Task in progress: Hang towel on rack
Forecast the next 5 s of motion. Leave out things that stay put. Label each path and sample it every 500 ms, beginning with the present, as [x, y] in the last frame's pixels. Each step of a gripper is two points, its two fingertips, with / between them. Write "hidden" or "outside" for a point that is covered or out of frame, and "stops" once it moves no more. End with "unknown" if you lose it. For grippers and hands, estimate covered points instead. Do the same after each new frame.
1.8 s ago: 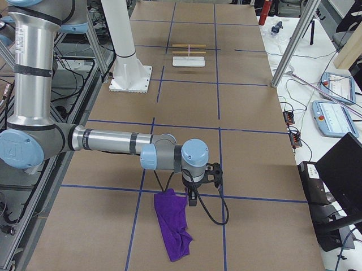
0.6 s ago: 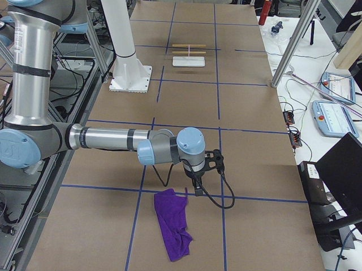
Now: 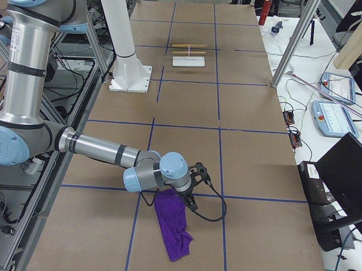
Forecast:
purple towel: [173, 224] [173, 224] [173, 224] [173, 224] [179, 215] [187, 202] [196, 189] [205, 153] [212, 114] [214, 90] [208, 73]
robot's left gripper: outside outside outside outside outside outside outside [223, 0]/[220, 4] [220, 19]/[223, 20] [216, 32]/[222, 32] [210, 43]/[216, 43]
robot's right gripper: [185, 186]/[194, 204] [178, 212]/[188, 229] [179, 225]/[187, 239] [181, 226]/[184, 231] [184, 220]/[184, 220] [192, 206]/[192, 206] [204, 165]/[204, 165] [212, 122]/[212, 122] [217, 90]/[217, 90] [216, 60]/[216, 60] [210, 42]/[210, 42]

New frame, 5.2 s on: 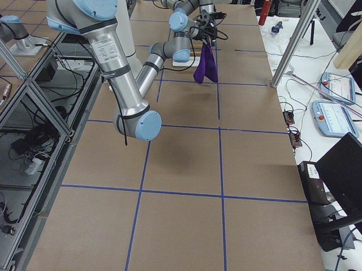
purple towel: [206, 66] [200, 61] [198, 61] [197, 59] [195, 57] [194, 57] [195, 57] [197, 60] [197, 59] [194, 53] [190, 48]
robot's left gripper: [206, 46]/[213, 46] [204, 48]/[210, 49] [203, 49]/[209, 50] [200, 51]/[206, 52] [200, 54]/[203, 54] [201, 54]/[201, 55] [201, 54]/[201, 54] [201, 53]/[201, 53] [199, 48]/[199, 48] [195, 41]/[195, 41] [191, 39]/[191, 39]
robot's right gripper: [208, 39]/[208, 39] [203, 36]/[203, 36] [199, 34]/[199, 34] [197, 31]/[197, 31] [197, 31]/[197, 31] [197, 30]/[197, 30] [197, 31]/[197, 31] [192, 33]/[196, 36] [187, 46]/[197, 55] [193, 68]/[201, 78] [196, 89]/[204, 99]

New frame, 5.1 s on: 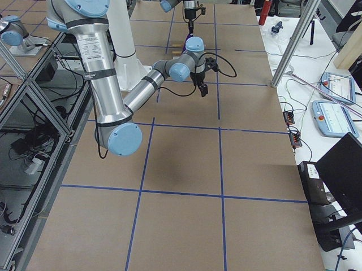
robot's left gripper: [191, 39]/[191, 39] [190, 38]/[190, 38] [191, 39]/[191, 39] [194, 38]/[192, 40] [201, 27]/[199, 32] [206, 13]/[205, 19] outside/[205, 4] outside stops
robot's right gripper: [196, 91]/[204, 102] [198, 104]/[207, 114] [199, 105]/[208, 115] [201, 111]/[209, 122] [202, 128]/[208, 141] [198, 162]/[200, 179] [188, 179]/[188, 199] stops

